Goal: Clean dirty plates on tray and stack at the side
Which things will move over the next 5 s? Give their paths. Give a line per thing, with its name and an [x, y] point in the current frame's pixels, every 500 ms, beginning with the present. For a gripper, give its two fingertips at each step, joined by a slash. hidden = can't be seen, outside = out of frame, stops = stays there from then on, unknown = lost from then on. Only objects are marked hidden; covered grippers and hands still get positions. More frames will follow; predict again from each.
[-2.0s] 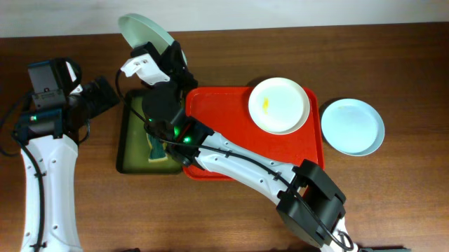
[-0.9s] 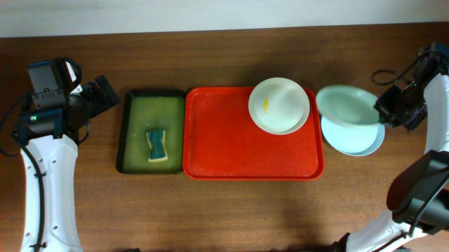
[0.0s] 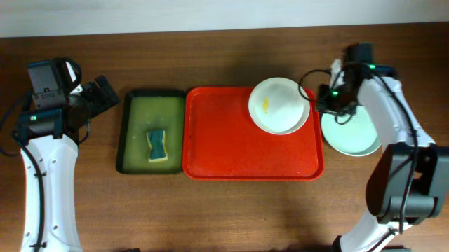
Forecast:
white plate: [279, 106] [279, 106] [259, 124] [246, 137] stops
green and yellow sponge: [156, 146] [156, 146] [156, 146] [156, 146] [156, 146] [156, 146] [156, 146] [156, 146] [156, 146] [156, 139] [155, 126]
robot's left gripper: [76, 109]/[110, 89] [76, 109]/[110, 89] [76, 109]/[110, 89] [76, 109]/[110, 89] [76, 109]/[110, 89] [76, 109]/[110, 89] [76, 109]/[110, 89] [152, 143]/[163, 140] [153, 145]/[164, 142] [152, 148]/[161, 146] [150, 109]/[150, 109]
robot's right gripper: [317, 108]/[325, 110] [305, 106]/[310, 106] [294, 128]/[295, 128] [273, 132]/[282, 133] [278, 127]/[280, 127] [276, 137]/[278, 137] [275, 136]/[275, 136] [275, 136]/[275, 136] [275, 136]/[275, 136] [275, 136]/[275, 136] [270, 135]/[279, 136]

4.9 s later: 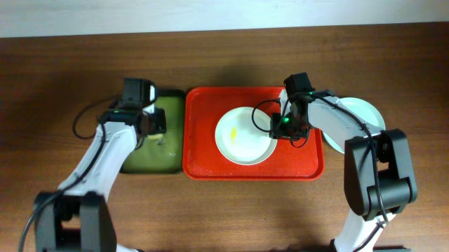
white plate: [246, 136] [246, 136] [246, 136] [236, 134] [230, 136] [222, 139] stops
green and yellow sponge: [155, 125] [156, 129] hidden [142, 116] [171, 119] [206, 127] [218, 139] [208, 133] [207, 136] [182, 129] [155, 141]
robot's left gripper: [154, 129]/[154, 129] [157, 127]/[157, 127] [143, 106]/[143, 106] [142, 112]/[142, 112] [196, 117]/[196, 117] [209, 127]/[209, 127] [223, 140]/[223, 140] [210, 132]/[210, 132] [207, 135]/[207, 135] [201, 126]/[201, 126] [147, 142]/[147, 142]
robot's right gripper: [271, 136]/[279, 137] [272, 135]/[277, 136] [273, 134]/[275, 135] [265, 136]/[265, 136] [256, 138]/[257, 138] [253, 141]/[253, 141] [254, 141]/[254, 141] [254, 141]/[254, 141] [254, 141]/[254, 141] [249, 141]/[255, 142] [246, 140]/[257, 142]

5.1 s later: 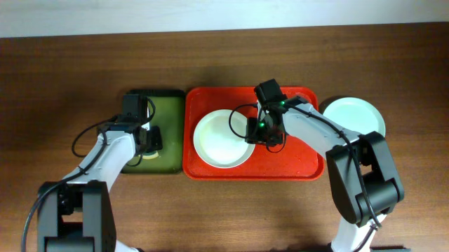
white plate: [224, 139] [229, 137] [215, 117] [168, 79] [145, 53] [150, 63] [190, 82] [258, 100] [326, 119] [353, 126] [353, 126]
robot's left gripper: [148, 143]/[149, 143] [64, 101]/[98, 82] stops
robot's right gripper: [246, 140]/[257, 142] [252, 139]/[257, 140] [266, 113]/[266, 113] [200, 92]/[200, 92] [171, 48]/[171, 48] [163, 49]/[163, 49] [217, 82]/[217, 82] [382, 113]/[382, 113] [391, 132]/[398, 137] [314, 120]/[336, 122] [298, 117]/[329, 111]

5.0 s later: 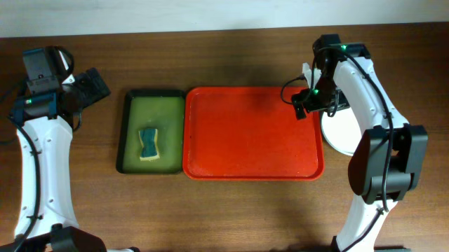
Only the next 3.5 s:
robot's left gripper: [65, 101]/[100, 82] [65, 101]/[100, 82] [65, 101]/[100, 82] [65, 101]/[100, 82] [65, 101]/[100, 82] [65, 101]/[100, 82] [83, 100]/[130, 90] [109, 153]/[145, 150]
robot's right gripper: [298, 118]/[329, 111] [342, 102]/[392, 92] outside [328, 145]/[376, 137] [307, 155]/[343, 148] stops

